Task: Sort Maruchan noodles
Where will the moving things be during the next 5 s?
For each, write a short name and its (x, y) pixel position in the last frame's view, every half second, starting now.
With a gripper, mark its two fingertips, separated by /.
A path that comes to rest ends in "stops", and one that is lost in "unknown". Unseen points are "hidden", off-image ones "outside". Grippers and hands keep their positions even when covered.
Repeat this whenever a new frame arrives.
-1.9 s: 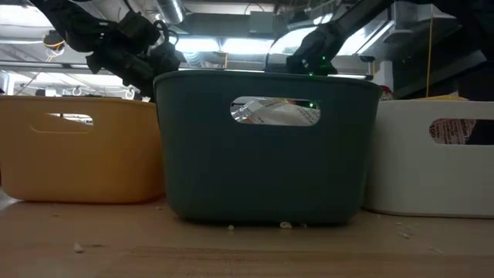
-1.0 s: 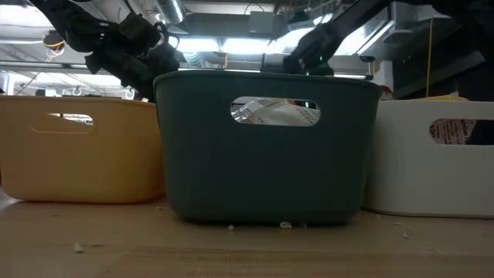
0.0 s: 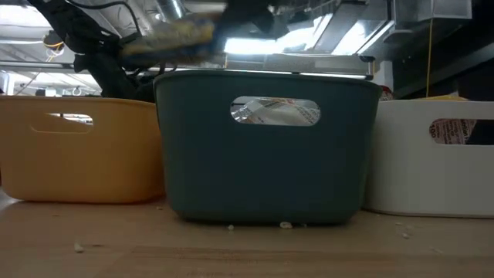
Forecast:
blue and yellow noodle packet: (171, 42) (137, 78) (127, 94) hidden hidden hidden hidden hidden hidden hidden hidden
robot's left gripper: (157, 144)/(166, 138) (156, 145)/(165, 138) (157, 144)/(165, 138) (157, 144)/(166, 137) (158, 144)/(167, 136) (147, 155)/(156, 149) (158, 174)/(165, 167) (166, 178)/(173, 170) (167, 177)/(174, 170) (167, 176)/(174, 168) (170, 153)/(176, 144)
robot's right gripper: (216, 15)/(216, 15) (171, 47)/(171, 47) (159, 67)/(161, 68) (129, 46)/(156, 74) (223, 63)/(232, 69) (231, 126)/(241, 127) (228, 155)/(236, 154) (217, 155)/(227, 155) (226, 170)/(233, 170) (229, 163)/(229, 163) (222, 130)/(222, 130)

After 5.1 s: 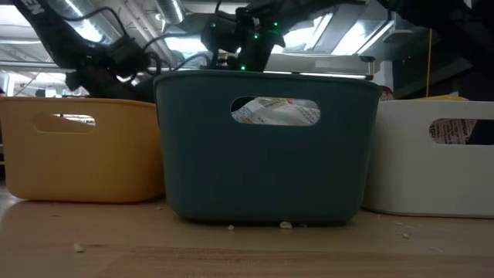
blue and yellow noodle packet: hidden hidden (147, 84) (114, 91) (100, 119) (97, 133) stops
robot's left gripper: (169, 147)/(175, 137) (161, 107)/(165, 93) (121, 94)/(124, 71) (86, 102)/(90, 77) (74, 110)/(78, 86) (73, 118)/(76, 95) (116, 37)/(115, 11) (130, 25)/(129, 3) (137, 33)/(138, 15) (139, 44)/(143, 28) (147, 87)/(153, 76)
robot's right gripper: (220, 125)/(220, 125) (209, 100)/(209, 100) (188, 81)/(188, 81) (168, 81)/(168, 81) (167, 81)/(167, 82) (176, 84)/(187, 92) (261, 84)/(262, 84) (296, 124)/(296, 123) (283, 162)/(287, 163) (268, 160)/(269, 160) (250, 143)/(250, 143)

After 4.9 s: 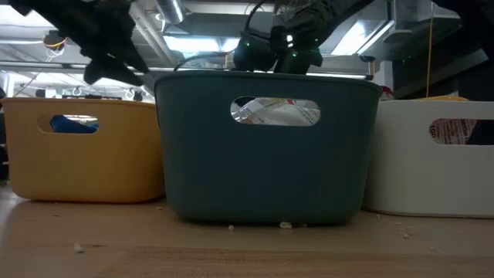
blue and white noodle packet: hidden hidden hidden hidden hidden hidden hidden hidden hidden (137, 66) (110, 93)
robot's left gripper: (143, 84)/(148, 72) (168, 96)/(173, 84) (192, 142)/(197, 128) (193, 154)/(197, 139) (195, 164)/(200, 149) (198, 163)/(202, 147) (200, 149)/(203, 134) (202, 103)/(204, 87) (188, 61)/(188, 42) (168, 41)/(167, 16) (160, 65)/(162, 43)
robot's right gripper: (255, 150)/(255, 150) (252, 131)/(253, 131) (282, 150)/(290, 152) (253, 161)/(264, 165) (241, 166)/(248, 168) (237, 161)/(237, 161) (222, 136)/(222, 136) (209, 102)/(209, 102) (190, 60)/(190, 60) (161, 28)/(161, 28) (141, 51)/(141, 51)

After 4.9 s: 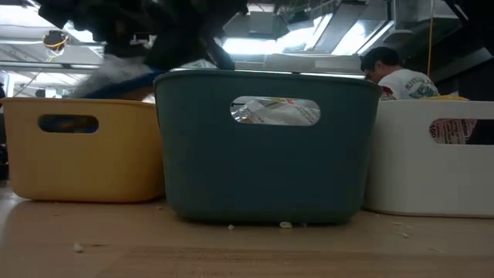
blue and white noodle packet: (110, 92) (107, 98) stops
robot's left gripper: (159, 61)/(159, 37) (161, 65)/(161, 42) (162, 40)/(162, 18) outside outside (127, 56)/(119, 39) (128, 56)/(117, 39) (126, 60)/(115, 43) stops
robot's right gripper: (142, 53)/(142, 53) (159, 66)/(171, 76) (207, 39)/(218, 52) outside outside (383, 15)/(372, 33) (404, 19)/(398, 35) (392, 65)/(385, 74) stops

